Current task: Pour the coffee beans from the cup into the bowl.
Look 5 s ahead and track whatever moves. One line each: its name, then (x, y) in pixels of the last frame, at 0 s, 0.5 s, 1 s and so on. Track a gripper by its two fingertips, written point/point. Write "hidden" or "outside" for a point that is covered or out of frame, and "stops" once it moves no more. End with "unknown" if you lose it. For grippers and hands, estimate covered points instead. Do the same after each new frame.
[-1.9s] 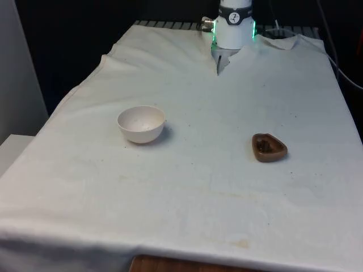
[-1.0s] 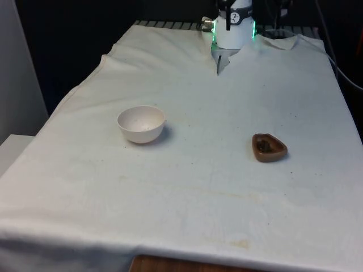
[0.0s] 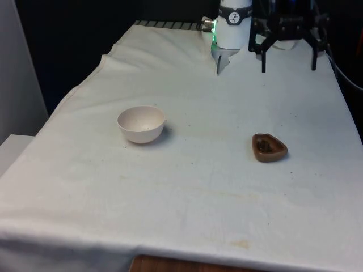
black robot gripper: (264, 72)/(314, 70) (270, 90)/(319, 90) (266, 107)/(313, 109) (270, 115)/(316, 120) (271, 125)/(317, 132) (271, 134)/(316, 143) (270, 138)/(313, 148) (264, 141)/(306, 153) (259, 145)/(299, 160) (256, 148)/(294, 165) (260, 148)/(297, 165)

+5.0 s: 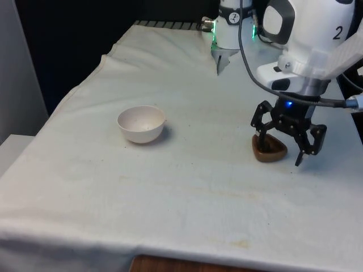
black robot gripper: (260, 148)/(297, 165) (261, 148)/(295, 167) (263, 148)/(296, 167) (265, 147)/(297, 168) (266, 147)/(297, 168) (266, 147)/(296, 170) (270, 145)/(299, 169) (270, 146)/(299, 170) (269, 148)/(297, 173) (272, 153)/(291, 171) (278, 160)/(283, 166)

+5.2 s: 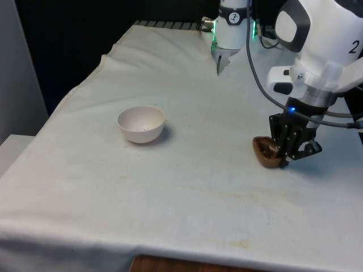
brown wooden cup: (269, 152) (269, 152) (266, 136) (259, 120) (248, 103) (237, 87) (226, 80) (214, 78) (201, 75) (191, 76) (181, 77)
coffee beans: (266, 151) (265, 150) (263, 135) (256, 119) (245, 102) (234, 86) (223, 79) (211, 75) (199, 73) (189, 74) (178, 75)
black robot gripper: (278, 160)/(283, 166) (278, 159)/(282, 165) (276, 144)/(280, 151) (269, 128)/(273, 134) (259, 111)/(263, 117) (248, 94)/(253, 100) (238, 87)/(243, 93) (226, 84)/(231, 90) (213, 81)/(218, 87) (203, 82)/(208, 88) (193, 82)/(199, 88)

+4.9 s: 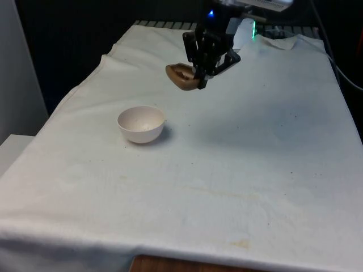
brown wooden cup: (183, 76) (171, 77) (167, 78) (164, 81) (162, 84) (161, 87) (161, 89) (158, 89) stops
coffee beans: (180, 75) (169, 75) (164, 77) (161, 80) (159, 83) (158, 86) (158, 89) (155, 89) stops
black robot gripper: (196, 82)/(201, 88) (184, 82)/(190, 88) (181, 83)/(187, 89) (179, 85)/(185, 90) (176, 87)/(182, 91) (175, 88)/(181, 92) (174, 89)/(181, 92) (171, 87)/(177, 90) (168, 85)/(175, 87) stops

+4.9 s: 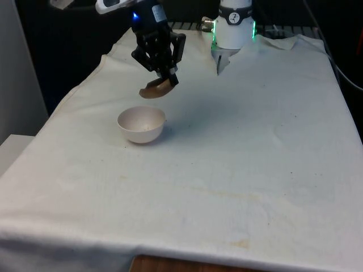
brown wooden cup: (157, 88) (158, 91) (153, 93) (148, 95) (145, 95) (144, 91) (141, 87) (140, 83) (141, 77) (142, 74) (142, 71)
coffee beans: (154, 89) (155, 91) hidden hidden hidden hidden hidden (142, 128) stops
black robot gripper: (168, 84)/(175, 86) (168, 84)/(175, 86) (162, 86)/(168, 87) (156, 88)/(162, 88) (152, 87)/(158, 86) (150, 81)/(156, 80) (147, 76)/(153, 74) (144, 70)/(150, 67) (144, 62)/(149, 60) (144, 58)/(148, 55) (143, 55)/(147, 51)

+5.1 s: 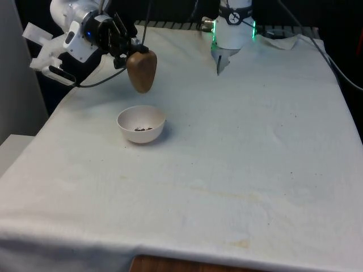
brown wooden cup: (142, 71) (143, 70) (144, 68) (145, 66) (145, 63) (154, 60) (163, 58) (171, 61) (179, 63) (187, 64) (196, 66)
black robot gripper: (142, 54)/(146, 50) (143, 54)/(147, 50) (145, 50)/(149, 46) (145, 48)/(149, 44) (146, 45)/(150, 41) (156, 41)/(160, 38) (166, 39)/(171, 36) (175, 42)/(181, 39) (184, 45)/(190, 42) (194, 47)/(200, 44) (204, 49)/(210, 47)

